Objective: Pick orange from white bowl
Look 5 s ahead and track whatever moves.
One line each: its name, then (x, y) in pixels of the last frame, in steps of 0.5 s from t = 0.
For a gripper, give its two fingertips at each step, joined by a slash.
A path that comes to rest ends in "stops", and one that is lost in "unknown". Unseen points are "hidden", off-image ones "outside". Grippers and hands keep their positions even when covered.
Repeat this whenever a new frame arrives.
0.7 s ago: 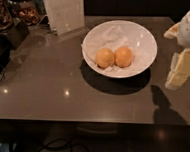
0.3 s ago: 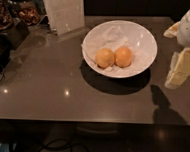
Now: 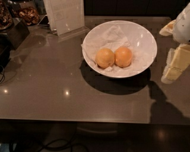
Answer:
robot gripper: (160, 33)/(165, 81) (150, 30)/(156, 72) (142, 28)/(148, 66) (140, 35)/(144, 62) (134, 34)/(139, 61) (126, 37)/(131, 61) (122, 42)/(126, 62) (120, 47)/(124, 65) (120, 50)/(123, 68) (121, 52)/(123, 69) (124, 51)/(125, 67)

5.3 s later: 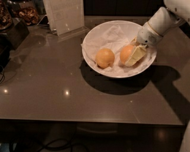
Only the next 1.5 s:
orange: (129, 56) (133, 45) (141, 40) (147, 38)
robot gripper: (126, 50)/(127, 65) (131, 37)/(131, 56) (137, 30)/(138, 53) (142, 28)/(143, 53)

